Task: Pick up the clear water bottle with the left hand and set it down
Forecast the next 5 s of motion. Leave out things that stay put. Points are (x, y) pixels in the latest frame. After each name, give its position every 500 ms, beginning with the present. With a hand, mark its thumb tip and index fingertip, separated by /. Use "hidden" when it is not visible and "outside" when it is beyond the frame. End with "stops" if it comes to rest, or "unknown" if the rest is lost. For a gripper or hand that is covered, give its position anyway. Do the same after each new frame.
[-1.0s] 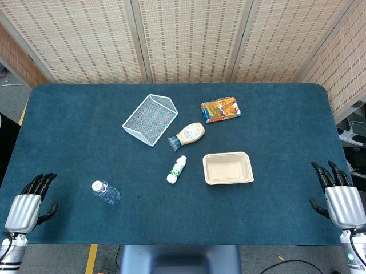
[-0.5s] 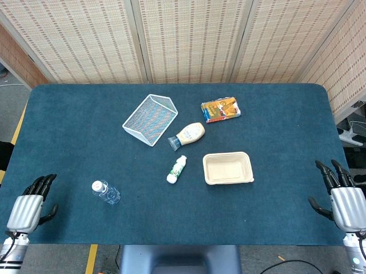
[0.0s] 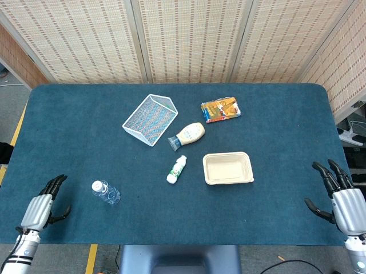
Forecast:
clear water bottle: (106, 192) (106, 192) (107, 192) (109, 192) (113, 193) (114, 193) (108, 188) (101, 183) (101, 180) (98, 180) (93, 181)
left robot hand: (70, 205)/(67, 176) (89, 201)/(83, 174) (102, 200)/(95, 174) (108, 201)/(101, 182) (116, 204)/(111, 178) (119, 199)/(117, 176) (115, 191)/(111, 174) (109, 186)/(104, 170) (108, 183)/(108, 170) (99, 179)/(105, 169) (99, 188)/(100, 171)
right robot hand: (305, 199)/(313, 164) (301, 200)/(305, 166) (299, 201)/(302, 166) (299, 201)/(302, 166) (298, 201)/(301, 166) (297, 201)/(300, 166) (296, 202)/(298, 167) stops

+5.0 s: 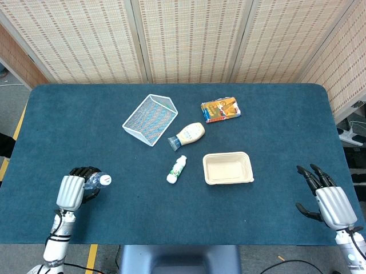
clear water bottle: (93, 181) (100, 182) (92, 171) (92, 171) (91, 170) (100, 177) (105, 181) (107, 182) (105, 181) (100, 180) (100, 180)
left robot hand: (99, 188)/(100, 171) (106, 185)/(107, 172) (100, 172)/(98, 161) (100, 172)/(98, 160) (99, 171)/(99, 160) (107, 178)/(106, 166) (113, 182)/(109, 171) (116, 184)/(107, 159) (114, 183)/(104, 154) (100, 184)/(96, 154) (74, 195)/(77, 166)

